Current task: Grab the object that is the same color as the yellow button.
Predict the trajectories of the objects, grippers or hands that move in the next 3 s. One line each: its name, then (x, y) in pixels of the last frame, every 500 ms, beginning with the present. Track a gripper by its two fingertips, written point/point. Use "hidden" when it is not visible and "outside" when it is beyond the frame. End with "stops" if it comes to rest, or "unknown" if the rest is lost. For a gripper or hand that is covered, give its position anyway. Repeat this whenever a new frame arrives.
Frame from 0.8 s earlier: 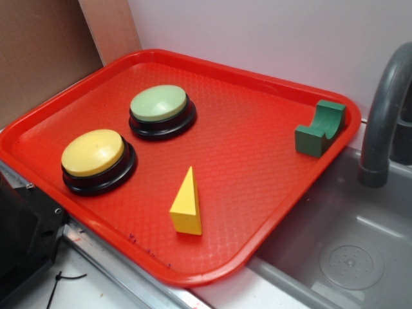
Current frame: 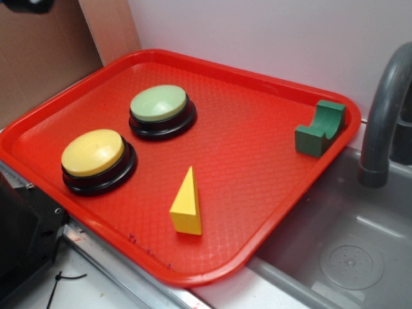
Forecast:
yellow wedge block: (187, 206) (187, 206) (189, 206) (190, 206) (191, 207) (187, 200) (171, 140)
robot's right gripper: outside/(38, 19) (103, 87)/(157, 88) (147, 165)/(209, 160) (169, 213)/(231, 205) (177, 243)/(230, 235) (181, 241)/(221, 235) (160, 158)/(196, 165)

